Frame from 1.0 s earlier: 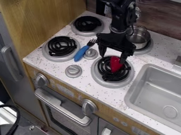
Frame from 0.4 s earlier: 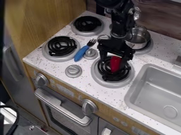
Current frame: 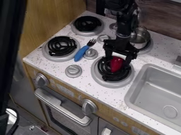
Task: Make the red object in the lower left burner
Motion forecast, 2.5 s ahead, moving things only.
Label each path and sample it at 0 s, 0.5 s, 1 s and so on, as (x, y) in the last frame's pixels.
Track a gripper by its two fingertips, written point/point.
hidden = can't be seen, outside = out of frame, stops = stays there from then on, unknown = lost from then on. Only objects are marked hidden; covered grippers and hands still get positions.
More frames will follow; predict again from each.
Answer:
red toy strawberry: (116, 64) (117, 64) (108, 54) (87, 33) (67, 32) (67, 41)
black robot gripper: (108, 61)/(125, 68) (109, 61)/(125, 68) (100, 51)/(116, 57) (79, 31)/(95, 35) (60, 31)/(75, 34) (60, 38)/(75, 42)

